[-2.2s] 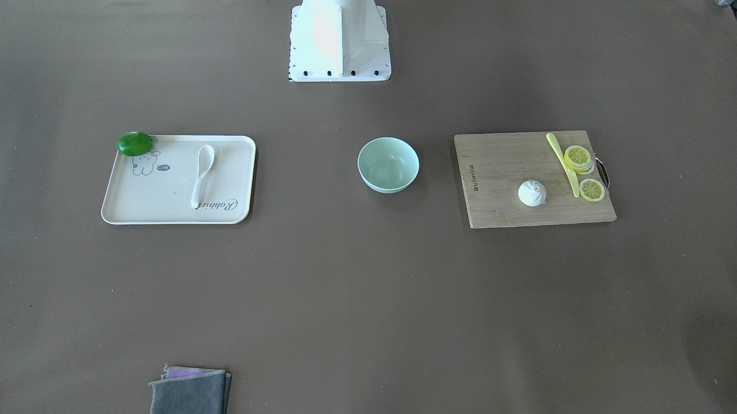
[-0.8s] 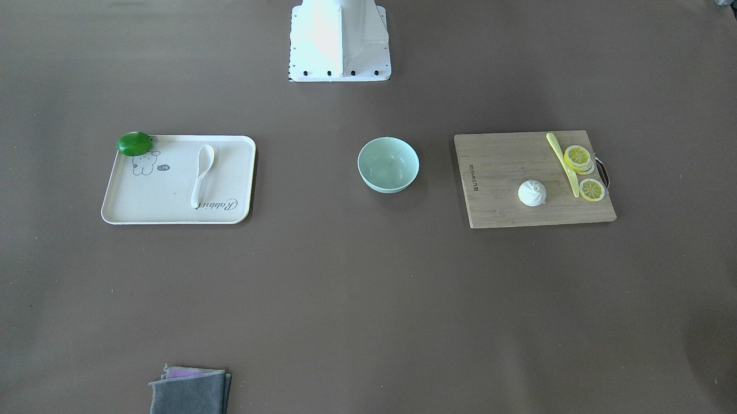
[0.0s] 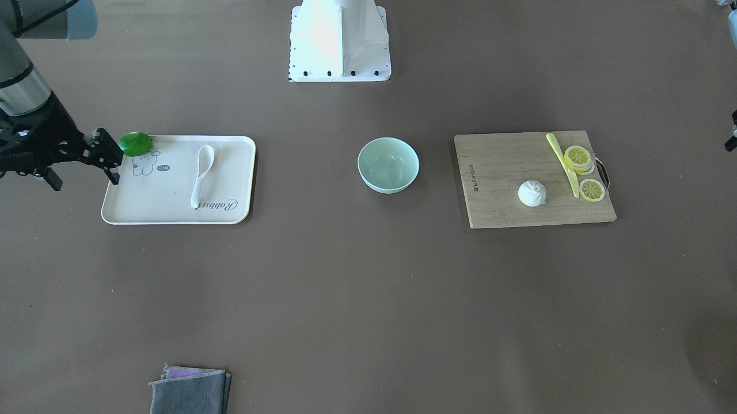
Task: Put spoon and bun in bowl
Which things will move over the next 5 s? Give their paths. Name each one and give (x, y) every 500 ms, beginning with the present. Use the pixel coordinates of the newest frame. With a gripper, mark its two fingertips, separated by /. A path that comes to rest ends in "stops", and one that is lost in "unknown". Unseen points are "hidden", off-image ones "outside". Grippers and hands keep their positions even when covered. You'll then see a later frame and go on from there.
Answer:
white ceramic spoon: (203, 173) (203, 173) (203, 173) (206, 172) (211, 171) (217, 170) (276, 167) (329, 166) (354, 171) (379, 176) (380, 176)
robot's left gripper: outside outside/(731, 151) outside/(729, 151) outside/(727, 151) outside/(726, 151) outside/(726, 150) outside/(725, 150) outside/(724, 150) outside/(721, 152) outside/(716, 154) (702, 188)/(654, 168)
robot's right gripper: (116, 182)/(62, 188) (195, 192)/(150, 195) (220, 190)/(185, 190) (216, 191)/(189, 190) (210, 192)/(193, 191) (216, 188)/(208, 188) (270, 178)/(263, 177) (348, 179)/(341, 176) (377, 177)/(370, 174) (384, 180)/(365, 173) (362, 179)/(319, 169)

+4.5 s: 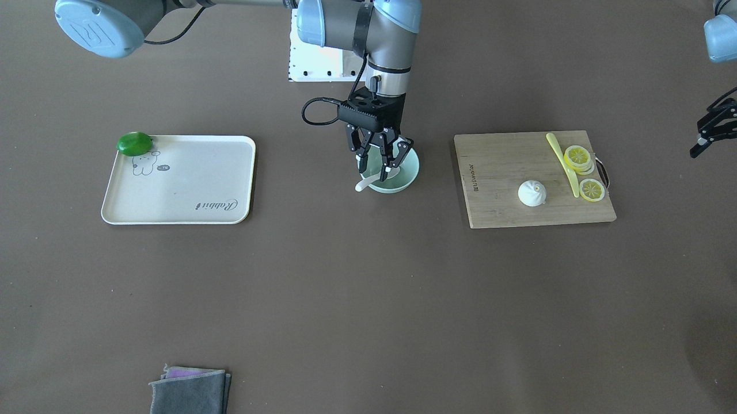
white steamed bun: (532, 193) (532, 193) (532, 193) (529, 193) (523, 194) (515, 193) (462, 178) (428, 171) (404, 167) (379, 163) (378, 163)
robot's left gripper: outside/(715, 154) (697, 189)/(648, 170) (585, 204)/(542, 190) (565, 206)/(525, 194) (557, 204)/(520, 194) (538, 203)/(524, 199) (485, 189)/(479, 187) (403, 163)/(399, 161) (399, 157)/(371, 144) (429, 168)/(391, 153) (536, 182)/(495, 168)
robot's right gripper: (385, 179)/(364, 172) (359, 180)/(315, 170) (263, 200)/(213, 200) (224, 208)/(173, 212) (223, 209)/(172, 213) (223, 209)/(172, 213) (225, 209)/(174, 213) (226, 209)/(175, 213) (226, 209)/(175, 213) (220, 209)/(169, 213) (151, 220)/(95, 228)

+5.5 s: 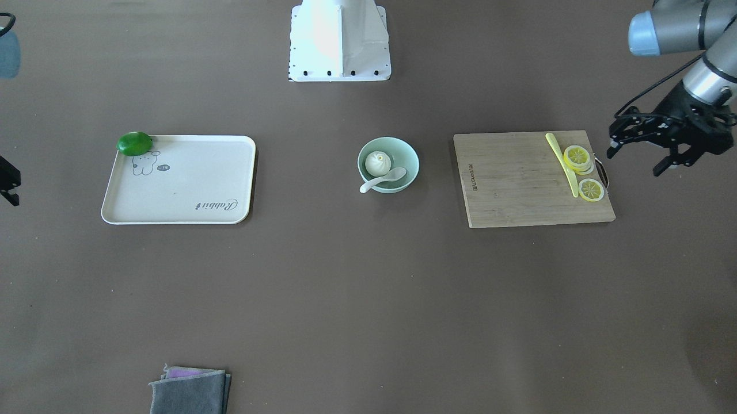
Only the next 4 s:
robot's left gripper: (672, 173)/(626, 156) outside outside outside stops
robot's right gripper: (16, 204)/outside outside outside outside outside outside outside stops

